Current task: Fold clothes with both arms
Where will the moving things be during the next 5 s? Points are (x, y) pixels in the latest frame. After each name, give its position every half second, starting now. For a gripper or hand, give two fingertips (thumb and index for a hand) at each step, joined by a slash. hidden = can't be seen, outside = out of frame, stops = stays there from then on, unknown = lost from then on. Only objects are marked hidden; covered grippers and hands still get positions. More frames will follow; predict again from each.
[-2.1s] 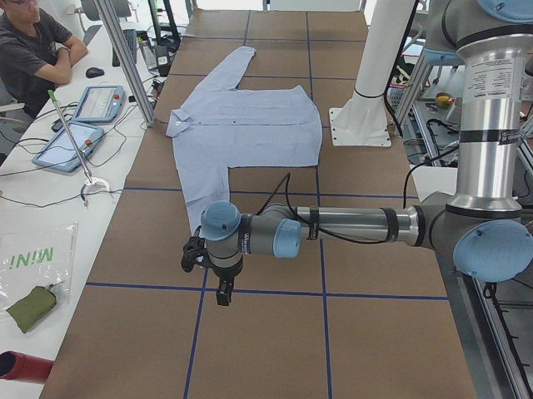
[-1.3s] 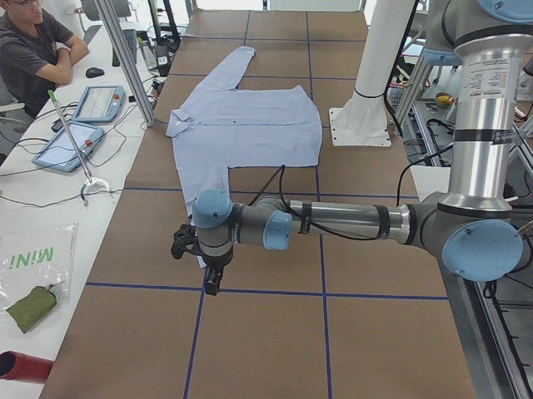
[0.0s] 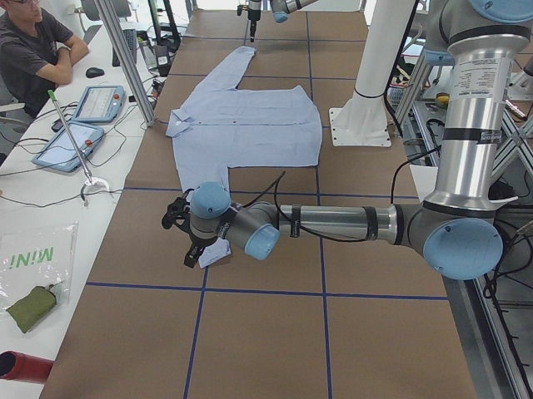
robot's right gripper: (253, 42)/(254, 36) (253, 48)/(253, 42) (253, 50)/(253, 46) (255, 53)/(254, 49) (254, 52)/(254, 50) (252, 50)/(252, 48) (251, 48)/(251, 48) (246, 41)/(246, 41) (233, 34)/(233, 34) (225, 39)/(225, 39) (219, 60)/(219, 60)

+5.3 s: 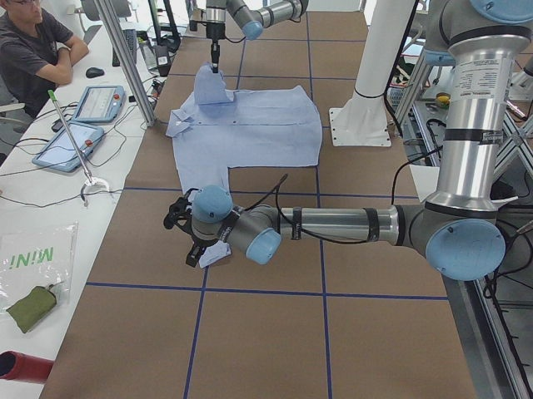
robot's left gripper: (196, 259)/(211, 234) (196, 259)/(211, 234) (196, 259)/(211, 234) (196, 259)/(211, 234) (196, 260)/(211, 235) (195, 259)/(210, 234) (195, 259)/(210, 234) (194, 257)/(208, 231) (194, 248)/(204, 222) (202, 252)/(205, 227) (206, 261)/(207, 241)
robot's right gripper: (216, 74)/(216, 74) (214, 92)/(214, 92) (217, 104)/(217, 104) (219, 118)/(219, 117) (221, 124)/(221, 124) (222, 125)/(222, 125) (223, 127)/(223, 125) (225, 125)/(224, 117) (223, 105)/(223, 97) (228, 75)/(228, 66) (233, 61)/(232, 52)

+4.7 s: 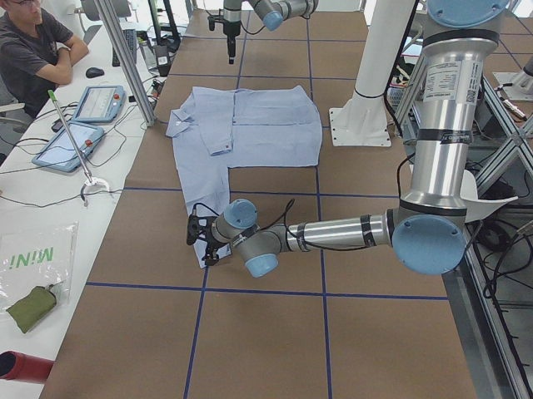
light blue shirt: (235, 145) (235, 145) (235, 145) (235, 145) (235, 145) (235, 145) (235, 145) (236, 142) (238, 138) (240, 134) (242, 129)
human hand: (58, 49)/(64, 46) (61, 42)/(64, 38) (62, 35)/(63, 29) (45, 24)/(44, 17) (35, 17)/(33, 10) (40, 20)/(40, 14) (56, 30)/(61, 25) (58, 39)/(64, 35) (58, 48)/(64, 46) stops
robot's left gripper: (205, 259)/(206, 235) (208, 261)/(209, 243) (210, 261)/(210, 246) (210, 263)/(211, 249) (211, 263)/(211, 252) (211, 259)/(211, 253) (212, 254)/(212, 254) (217, 232)/(217, 232) (211, 188)/(211, 187) (202, 125)/(202, 125) (204, 85)/(204, 85)
robot's right gripper: (232, 65)/(230, 56) (234, 60)/(232, 52) (234, 61)/(233, 52) (235, 62)/(233, 53) (235, 63)/(234, 54) (235, 63)/(234, 54) (235, 63)/(234, 54) (236, 59)/(235, 50) (241, 50)/(241, 41) (246, 41)/(243, 31) (248, 34)/(244, 24)

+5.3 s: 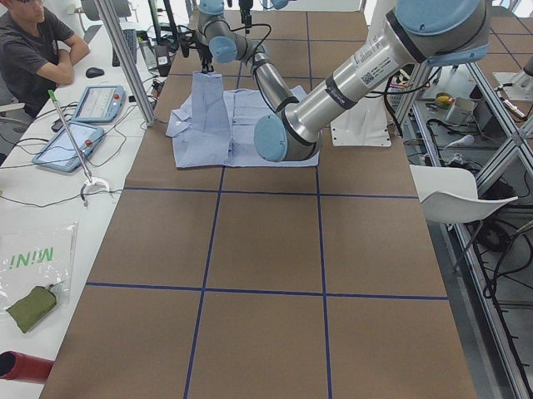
robot's left gripper: (204, 74)/(204, 74) (211, 73)/(211, 73) (220, 86)/(220, 86) (229, 90)/(229, 90) (233, 85)/(232, 74) (239, 95)/(237, 77) (248, 105)/(246, 86) (256, 113)/(256, 94) stops
robot's right gripper: (248, 34)/(244, 24) (248, 34)/(244, 24) (248, 34)/(244, 24) (248, 35)/(244, 25) (248, 35)/(244, 25) (247, 36)/(245, 26) (260, 50)/(260, 42) (281, 68)/(281, 60) (295, 83)/(295, 75) (296, 91)/(295, 83) (296, 92)/(295, 85)

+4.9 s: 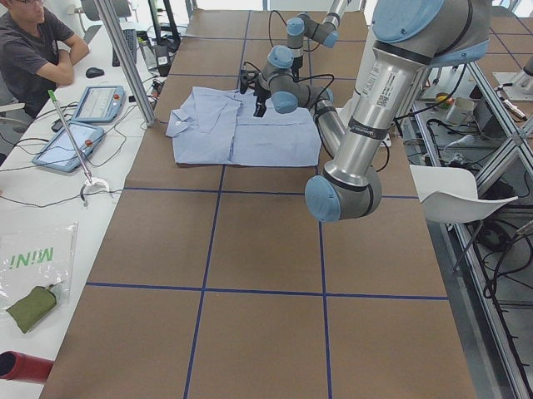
robot's left gripper: (255, 116)/(256, 97) (255, 116)/(255, 97) (255, 115)/(255, 96) (254, 113)/(255, 94) (254, 113)/(254, 94) (254, 119)/(254, 100) (269, 146)/(268, 128) (294, 163)/(292, 147) (307, 168)/(304, 153) (309, 167)/(307, 157) (309, 168)/(307, 160)

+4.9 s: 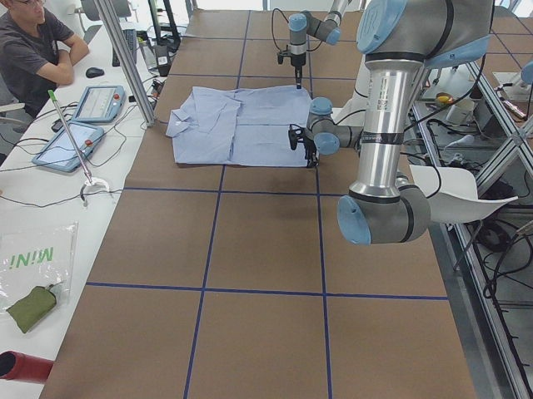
light blue shirt: (245, 127) (245, 127) (245, 127) (245, 125) (248, 122) (258, 120) (262, 120) (258, 123) (254, 125) (249, 126) (243, 126)
robot's left gripper: (309, 168)/(307, 159) (309, 167)/(307, 161) (308, 161)/(308, 161) (309, 159)/(309, 159) (314, 146)/(314, 146) (328, 133)/(328, 133) (331, 130)/(331, 130) (302, 136)/(302, 136) (288, 138)/(288, 138) (283, 141)/(283, 141) (268, 141)/(268, 141)
robot's right gripper: (299, 89)/(299, 89) (299, 89)/(299, 89) (299, 88)/(299, 88) (299, 86)/(299, 86) (304, 79)/(304, 79) (316, 70)/(315, 70) (313, 67)/(313, 67) (299, 69)/(299, 69) (286, 70)/(286, 70) (277, 69)/(277, 69) (266, 65)/(266, 65)

